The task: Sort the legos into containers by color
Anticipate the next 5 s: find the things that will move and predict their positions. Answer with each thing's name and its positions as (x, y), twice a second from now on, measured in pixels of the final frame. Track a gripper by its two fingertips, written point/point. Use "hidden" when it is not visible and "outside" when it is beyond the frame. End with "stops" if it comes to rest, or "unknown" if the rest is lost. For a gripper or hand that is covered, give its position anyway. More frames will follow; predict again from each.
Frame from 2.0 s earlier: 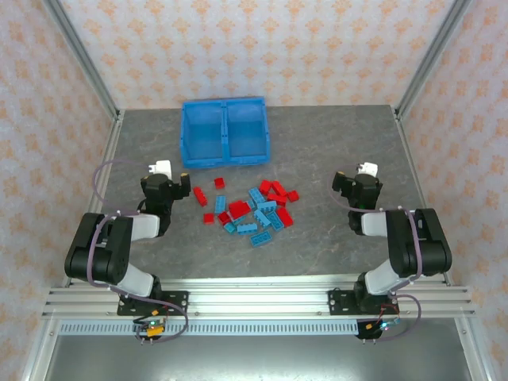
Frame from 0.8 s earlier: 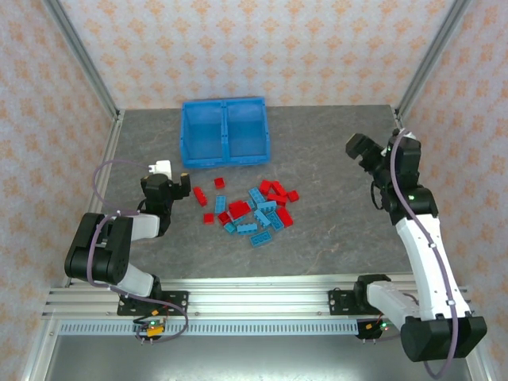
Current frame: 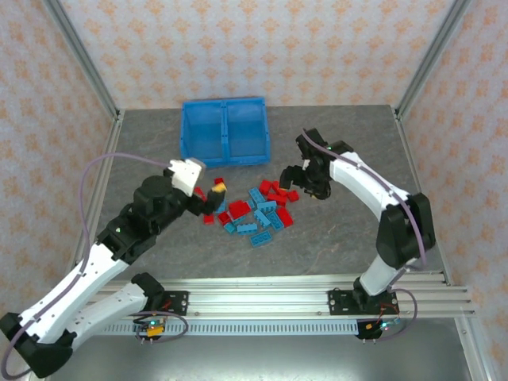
long red lego brick: (279, 188) (279, 188) (268, 178) (254, 162) hidden hidden (242, 148) (242, 148) hidden (242, 148) hidden
robot's left gripper: (191, 167)/(221, 183) (212, 197)/(234, 223) (199, 194)/(225, 216) (180, 194)/(209, 212) (171, 196)/(202, 215) (179, 196)/(207, 216) (205, 195)/(229, 218) (203, 194)/(227, 217) (201, 194)/(226, 216) (209, 197)/(230, 222) (191, 193)/(217, 215)
robot's right gripper: (286, 188)/(310, 195) (274, 186)/(289, 186) (273, 185)/(278, 185) (237, 133)/(243, 134) (240, 143)/(245, 144) (235, 132)/(246, 134) (265, 147)/(279, 149) (256, 179)/(270, 180) (261, 186)/(269, 186) (249, 155)/(257, 156) (231, 134)/(238, 135)

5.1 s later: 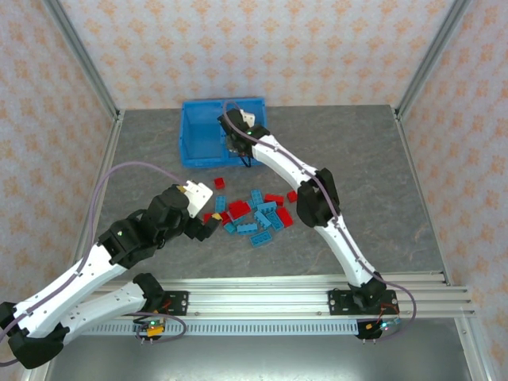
long blue lego brick: (220, 204) (220, 204) (220, 204) (220, 204) (218, 205) (215, 180) (212, 170) (210, 161) (207, 151) stops
robot's left gripper: (189, 192)/(216, 213) (187, 193)/(215, 211) (194, 190)/(222, 193) (212, 201)/(228, 200) (215, 204)/(225, 204) (211, 175)/(220, 175) (198, 130)/(206, 129) (196, 140)/(213, 138) (183, 124)/(204, 122) (161, 193)/(192, 198) (155, 194)/(186, 206)
robot's right gripper: (234, 142)/(242, 143) (234, 143)/(245, 146) (251, 117)/(271, 124) (267, 151)/(290, 158) (263, 141)/(286, 150) (255, 148)/(278, 156) (252, 158)/(274, 166) (257, 162)/(280, 170) (256, 170)/(280, 177) (221, 180)/(242, 181) (216, 184)/(233, 184)

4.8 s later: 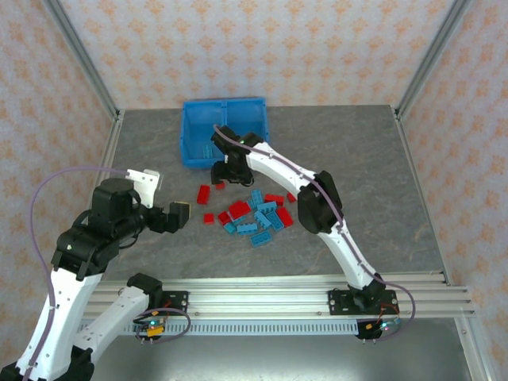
small square red lego brick: (219, 183) (219, 184) hidden hidden hidden hidden (255, 152) hidden hidden (255, 152) hidden
long red lego brick: (203, 194) (203, 194) (203, 194) (203, 194) (203, 194) (203, 194) (203, 194) (203, 194) (203, 193) (202, 191) (227, 123)
robot's left gripper: (155, 196)/(186, 204) (156, 194)/(187, 207) (159, 195)/(189, 209) (173, 195)/(198, 213) (168, 193)/(195, 211) (166, 195)/(195, 210) (171, 196)/(201, 197) (181, 203)/(208, 202) (194, 200)/(210, 200) (199, 197)/(208, 197) (223, 136)/(233, 135)
robot's right gripper: (218, 183)/(237, 182) (214, 186)/(228, 186) (217, 184)/(225, 183) (228, 154)/(237, 154) (240, 137)/(248, 138) (237, 142)/(250, 145) (243, 139)/(260, 142) (243, 165)/(270, 168) (241, 178)/(269, 180) (244, 175)/(272, 178) (249, 158)/(279, 161)

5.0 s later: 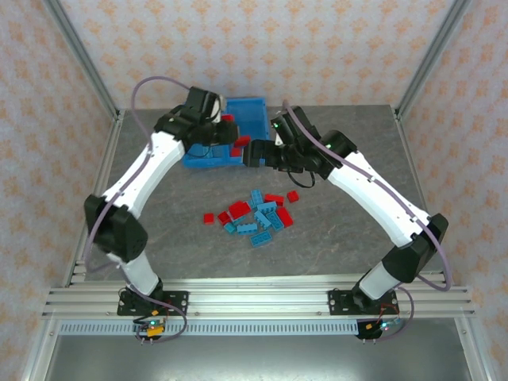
long red lego brick: (227, 123) hidden (253, 142) stops
robot's left gripper: (224, 135)/(234, 134) (243, 134)/(254, 132) (244, 131)/(258, 129) (195, 136)/(218, 145) (194, 198)/(210, 228) (195, 230)/(195, 267) (196, 234)/(195, 270) (198, 232)/(197, 267) (198, 232)/(198, 267) (198, 231)/(199, 266) (197, 204)/(205, 239)
robot's right gripper: (249, 157)/(279, 161) (263, 158)/(294, 163) (270, 156)/(301, 163) (287, 181)/(315, 194) (283, 198)/(303, 216) (281, 188)/(297, 206) (283, 187)/(292, 198) (286, 170)/(301, 190) (289, 188)/(296, 204) (293, 195)/(296, 202) (241, 108)/(248, 113)

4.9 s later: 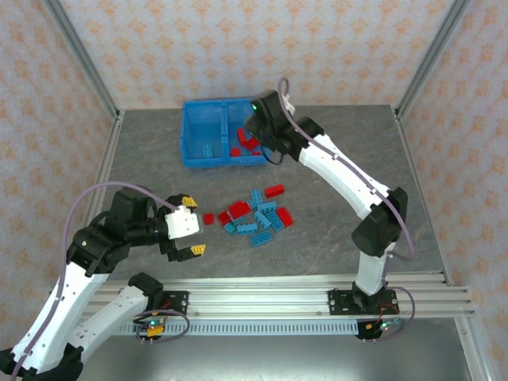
long red lego brick: (240, 211) (240, 211) (240, 211) (240, 211) (240, 211) hidden hidden hidden hidden (258, 129) (255, 127)
robot's left gripper: (197, 208)/(204, 244) (191, 203)/(202, 239) (192, 203)/(203, 238) (193, 195)/(210, 223) (212, 192)/(233, 206) (226, 201)/(245, 213) (234, 210)/(245, 217) (241, 198)/(249, 203) (244, 131)/(255, 131) (242, 118)/(256, 114) (234, 110)/(251, 107)
robot's right gripper: (254, 125)/(261, 130) (239, 123)/(246, 127) (230, 125)/(240, 133) (232, 102)/(246, 111) (272, 142)/(292, 150) (285, 172)/(306, 181) (286, 174)/(308, 183) (284, 174)/(306, 184) (278, 170)/(299, 181) (295, 170)/(315, 183) (283, 175)/(304, 187)

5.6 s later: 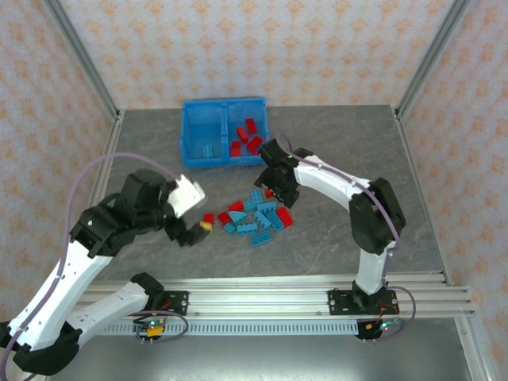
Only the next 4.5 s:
long red lego brick: (274, 190) (274, 192) hidden hidden hidden (248, 150) hidden (248, 149) (248, 149) hidden
long blue lego brick: (256, 198) (256, 198) (256, 198) (256, 198) (256, 198) (256, 198) (256, 198) (256, 198) (255, 198) (235, 179)
robot's left gripper: (190, 195)/(209, 224) (191, 221)/(196, 256) (197, 212)/(202, 249) (198, 188)/(212, 225) (183, 186)/(203, 219) (185, 186)/(204, 218) (193, 194)/(209, 227) (194, 197)/(207, 231) (191, 200)/(205, 234) (189, 201)/(204, 235)
robot's right gripper: (263, 188)/(283, 201) (265, 191)/(277, 201) (276, 191)/(281, 194) (240, 137)/(246, 139) (242, 147)/(248, 150) (237, 140)/(247, 145) (243, 177)/(259, 178) (250, 199)/(266, 199) (252, 198)/(263, 199) (245, 183)/(253, 184)

